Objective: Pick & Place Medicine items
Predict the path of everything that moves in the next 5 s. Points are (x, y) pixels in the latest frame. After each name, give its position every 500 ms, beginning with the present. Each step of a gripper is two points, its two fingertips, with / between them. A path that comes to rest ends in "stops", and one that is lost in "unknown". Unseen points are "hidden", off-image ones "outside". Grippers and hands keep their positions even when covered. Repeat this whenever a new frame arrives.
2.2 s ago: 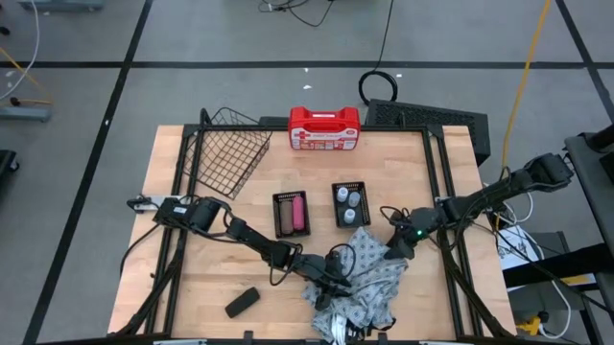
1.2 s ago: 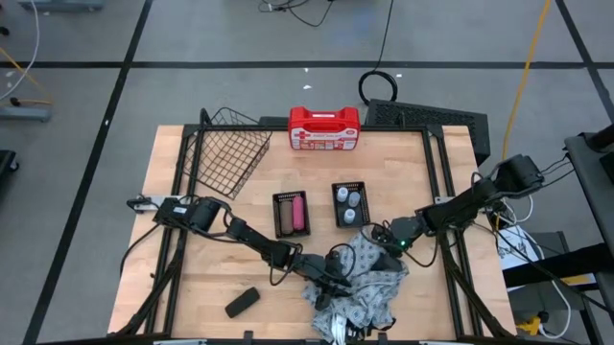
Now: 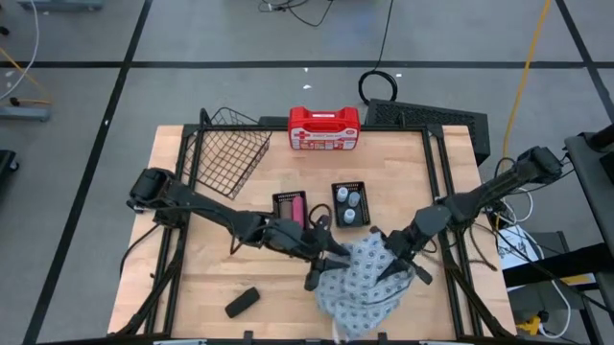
blue patterned hospital gown: (365, 285) (364, 269) (358, 266) (352, 263) (350, 257) (343, 248) (339, 245) (342, 241) (337, 208) (277, 144) (237, 135)
robot's left gripper: (353, 254)/(352, 264) (350, 239)/(346, 249) (348, 201)/(344, 218) (343, 219)/(334, 234) (341, 212)/(334, 227) (339, 231)/(330, 249) (339, 231)/(332, 248) (340, 236)/(339, 237) (330, 211)/(330, 212) (277, 152)/(278, 153) (207, 106)/(209, 106)
robot's right gripper: (377, 280)/(377, 280) (378, 268)/(378, 268) (370, 265)/(370, 265) (367, 254)/(367, 254) (368, 255)/(368, 255) (356, 239)/(356, 239) (350, 231)/(350, 231) (349, 230)/(348, 229) (388, 189)/(387, 168) (389, 189)/(389, 170) (377, 195)/(377, 178)

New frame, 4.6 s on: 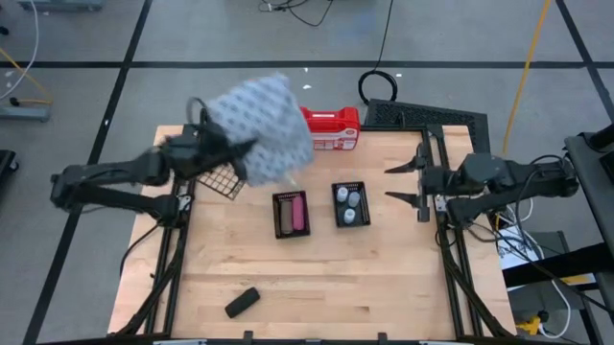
blue patterned hospital gown: (262, 129) (231, 137) (219, 152) (226, 158) stops
robot's left gripper: (260, 137)/(261, 138) (207, 109)/(209, 110) (222, 138)/(223, 139) (235, 158)/(236, 159) (232, 156)/(233, 156) (213, 140)/(221, 150) (211, 139)/(226, 148) (207, 156)/(218, 161) (222, 166)/(228, 170) (229, 138)/(235, 142) (250, 186)/(253, 193)
robot's right gripper: (386, 191)/(386, 172) (376, 196)/(376, 179) (375, 197)/(374, 180) (374, 196)/(374, 179) (373, 188)/(374, 172) (373, 192)/(373, 175) (373, 192)/(373, 175) (374, 192)/(373, 176) (374, 192)/(373, 176) (374, 192)/(374, 176) (401, 191)/(401, 175)

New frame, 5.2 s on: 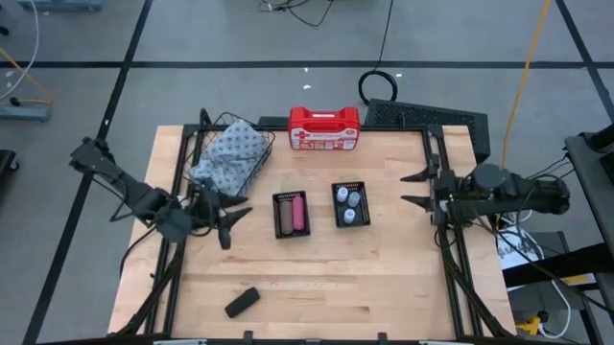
black bandage roll: (242, 302) (242, 302) (242, 302) (242, 302) hidden hidden hidden hidden (287, 211) stops
robot's left gripper: (251, 198)/(254, 207) (251, 195)/(255, 203) (251, 195)/(255, 202) (271, 227)/(273, 239) (247, 282)/(258, 300) (238, 299)/(249, 314) (240, 295)/(248, 305) (277, 264)/(281, 267) (288, 214)/(293, 215) (289, 207)/(299, 209) (286, 209)/(304, 213)
robot's right gripper: (401, 194)/(401, 180) (390, 205)/(389, 191) (383, 211)/(382, 198) stops

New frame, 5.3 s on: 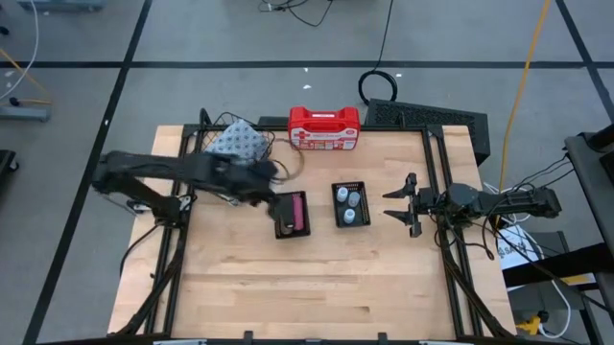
robot's left gripper: (279, 194)/(294, 204) (248, 172)/(252, 194) (270, 207)/(266, 230) (224, 182)/(219, 205) (239, 196)/(235, 217) stops

